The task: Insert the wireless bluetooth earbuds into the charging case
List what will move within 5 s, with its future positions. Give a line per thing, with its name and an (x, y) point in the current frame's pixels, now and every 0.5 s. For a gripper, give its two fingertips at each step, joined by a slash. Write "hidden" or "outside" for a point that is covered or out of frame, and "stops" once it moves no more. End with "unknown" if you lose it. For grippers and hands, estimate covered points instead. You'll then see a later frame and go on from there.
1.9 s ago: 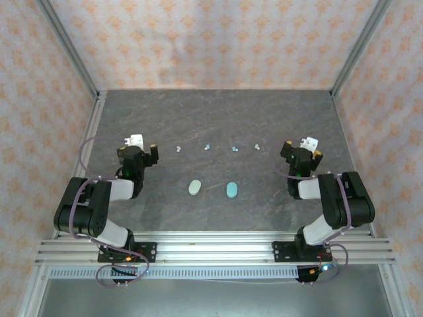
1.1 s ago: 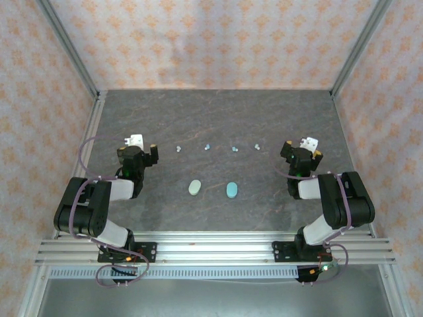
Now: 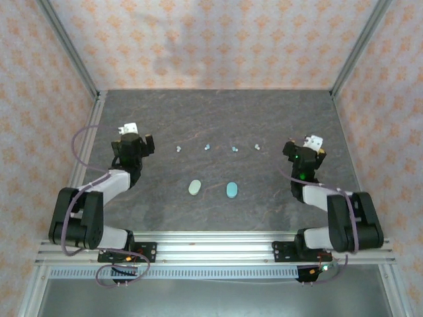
mint green charging case: (194, 188) (194, 188) hidden hidden hidden (202, 178) (206, 173) (209, 169) (208, 166) (206, 156) (209, 143)
robot's left gripper: (122, 141)/(145, 137) (142, 153)/(165, 151) (177, 174)/(198, 182) (185, 182)/(201, 189) (192, 188)/(199, 191) (196, 182)/(201, 186) (202, 172)/(207, 178) (206, 171)/(211, 176) (206, 168)/(211, 173) (202, 156)/(211, 164) (192, 138)/(208, 148)
robot's right gripper: (295, 140)/(316, 149) (282, 138)/(302, 146) (254, 155)/(273, 160) (251, 159)/(270, 165) (246, 154)/(264, 161) (237, 151)/(254, 157) (220, 157)/(232, 164) (208, 165)/(219, 171) (207, 164)/(211, 167) (205, 155)/(207, 157) (215, 138)/(216, 141)

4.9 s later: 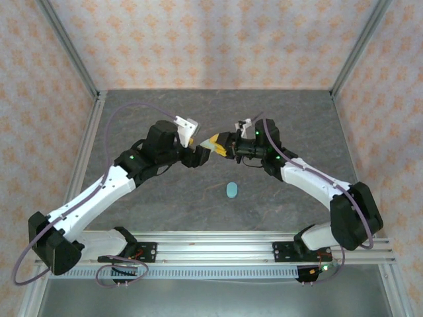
mint green charging case: (208, 145) (213, 135) (214, 132) (215, 131) (215, 137) (214, 134) (212, 131) stops
robot's left gripper: (194, 140)/(209, 149) (202, 134)/(214, 144) (214, 130)/(219, 136) (215, 129)/(219, 135) (215, 134)/(219, 140) (215, 133)/(218, 139) (202, 122)/(210, 134) (207, 127)/(213, 137) (212, 129)/(215, 135) stops
robot's right gripper: (211, 142)/(212, 145) (217, 132)/(218, 135) (219, 130)/(219, 133) (219, 124)/(223, 135) (221, 133)/(231, 140) (216, 135)/(219, 139) (215, 131)/(216, 135) stops

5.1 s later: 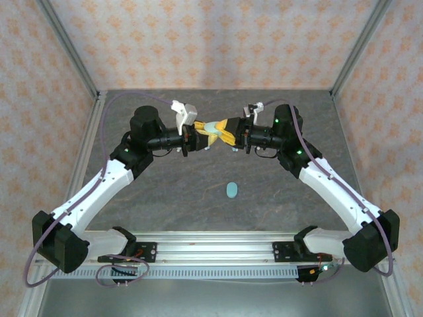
mint green charging case: (213, 128) (212, 132) (210, 137) (210, 140) (211, 143) (213, 144) (213, 141) (213, 140) (215, 139) stops
robot's left gripper: (214, 130)/(215, 134) (212, 132)/(214, 136) (209, 139)/(210, 143) (210, 143)/(211, 147) (212, 146)/(213, 150) (213, 145)/(214, 149) (214, 144)/(215, 148) stops
robot's right gripper: (217, 129)/(218, 133) (224, 126)/(228, 134) (218, 141)/(226, 136) (216, 142)/(221, 138) (217, 132)/(223, 131) (219, 139)/(224, 133) (216, 144)/(219, 138) (218, 138)/(220, 135) (220, 123)/(224, 125) (221, 125)/(224, 128) (217, 131)/(221, 132)

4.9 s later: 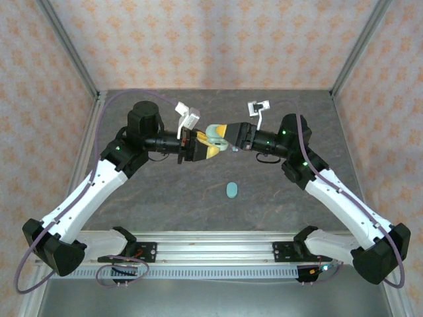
mint green charging case: (217, 137) (217, 139) (209, 140) (201, 142) (194, 143) (186, 146) (180, 148) (180, 148) (180, 148) (180, 148) (184, 148)
mint green earbud: hidden hidden hidden hidden hidden hidden hidden hidden hidden (202, 158) (223, 170)
robot's left gripper: (217, 144)/(217, 148) (216, 146)/(217, 150) (215, 148)/(216, 152) (210, 145)/(212, 149) (194, 150)/(196, 153) (183, 152)/(186, 156) (180, 155)/(184, 159) (181, 155)/(184, 159) stops
robot's right gripper: (217, 130)/(221, 131) (219, 133)/(220, 133) (219, 135)/(222, 134) (222, 135)/(229, 136) (229, 126)/(239, 132) (192, 135)/(201, 137) (175, 144)/(182, 144) (176, 147)/(183, 146) (178, 147)/(181, 147) (201, 155)/(203, 155) (222, 167)/(226, 166)

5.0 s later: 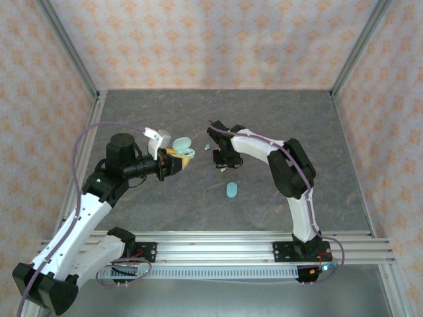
mint green charging case: (184, 148) (184, 148) (184, 148) (184, 148) (185, 148) (185, 148) (185, 148) (185, 148) (195, 152) (215, 148) (227, 143)
robot's left gripper: (184, 155)/(187, 158) (184, 155)/(187, 158) (185, 155)/(188, 158) (185, 155)/(188, 158) (185, 155)/(188, 158) (185, 155)/(188, 158) (185, 155)/(188, 158) (185, 155)/(188, 158) (190, 155)/(193, 159) (214, 153)/(217, 158) (233, 147)/(235, 152)
robot's right gripper: (222, 167)/(226, 166) (220, 168)/(227, 167) (222, 171)/(229, 171) (222, 171)/(228, 171) (221, 170)/(228, 170) (222, 169)/(226, 169) (221, 169)/(225, 169) (220, 169)/(225, 169) (227, 164)/(230, 164) (251, 142)/(254, 142) (245, 141)/(248, 142)

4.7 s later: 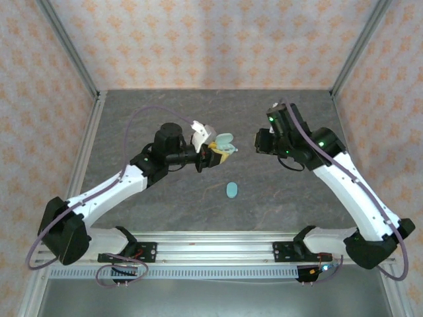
mint green charging case: (225, 144) (228, 143) (231, 142) hidden hidden hidden (231, 142) (232, 141) (224, 144) (215, 147) (211, 148)
mint green earbud: hidden hidden hidden hidden hidden hidden hidden (229, 144) (221, 147) (211, 151) (208, 152)
robot's left gripper: (224, 149)/(226, 153) (234, 146)/(236, 151) (234, 146)/(237, 151) (235, 146)/(238, 151) (235, 146)/(238, 151) (235, 146)/(238, 151) (234, 146)/(237, 151) (232, 145)/(235, 149) (219, 149)/(222, 153) (210, 153)/(213, 157) (209, 154)/(213, 158)
robot's right gripper: (259, 140)/(262, 140) (240, 143)/(243, 143) (235, 144)/(238, 144) (233, 144)/(237, 144) (230, 145)/(238, 145) (229, 144)/(238, 145) (232, 145)/(236, 145) (239, 140)/(242, 140) (264, 150)/(267, 151) (264, 169)/(266, 168) (261, 164)/(263, 164)

